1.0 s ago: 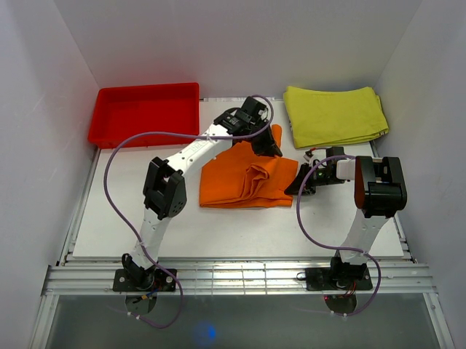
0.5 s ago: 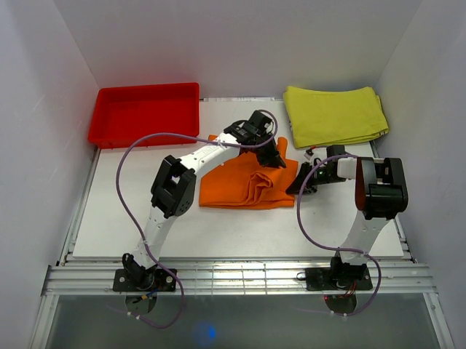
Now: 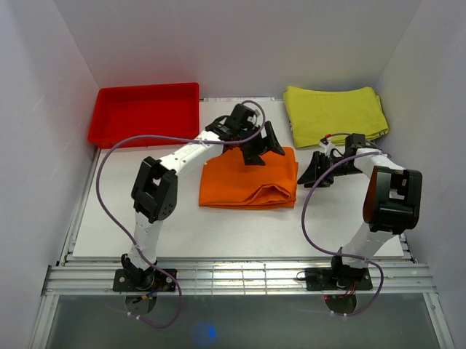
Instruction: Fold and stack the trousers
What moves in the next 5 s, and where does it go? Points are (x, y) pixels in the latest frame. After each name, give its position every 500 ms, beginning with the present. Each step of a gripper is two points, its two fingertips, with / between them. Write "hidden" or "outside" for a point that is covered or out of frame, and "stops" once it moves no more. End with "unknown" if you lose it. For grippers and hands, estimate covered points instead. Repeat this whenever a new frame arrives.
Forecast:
robot's left gripper: (265, 162)/(283, 153) (224, 149)/(233, 147) (214, 194)/(217, 192) (202, 170)/(213, 172) (240, 174)/(248, 195) (265, 190)/(268, 212) (267, 197)/(268, 199) (263, 196)/(264, 198) (265, 195)/(265, 197) (266, 190)/(268, 191) (268, 188)/(269, 190)
robot's right gripper: (297, 182)/(303, 186) (286, 169)/(290, 171) (278, 206)/(281, 208) (293, 179)/(301, 179) (299, 181)/(311, 185) (310, 168)/(326, 169) (298, 182)/(311, 192) (291, 178)/(300, 191) (281, 177)/(288, 192) (281, 179)/(287, 195) (282, 181)/(285, 191)

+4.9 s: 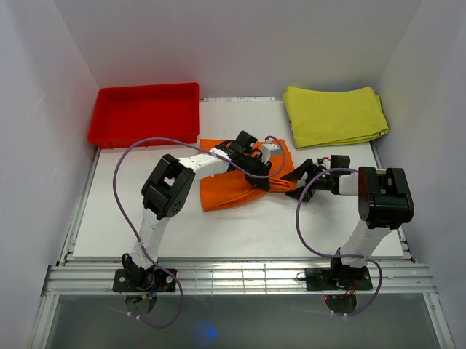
orange trousers: (245, 172) (246, 172) (247, 173) (248, 174) (249, 174) (253, 171) (271, 153) (288, 121) (322, 89) (328, 107) (330, 113)
robot's left gripper: (268, 188)/(269, 189) (263, 185)/(270, 191) (192, 173)/(209, 169) (191, 196)/(204, 190) (203, 195)/(213, 189) (212, 186)/(212, 186) (238, 158)/(238, 158) (261, 119)/(261, 119) (288, 108)/(288, 108) (295, 124)/(295, 124) (277, 126)/(290, 135)
robot's right gripper: (281, 178)/(286, 193) (282, 184)/(283, 186) (285, 186)/(286, 188) (285, 192)/(286, 194) (285, 193)/(287, 194) (288, 188)/(290, 189) (302, 162)/(305, 162) (327, 124)/(330, 123) (360, 102)/(364, 102) (369, 120)/(372, 119) (375, 113)/(399, 111)

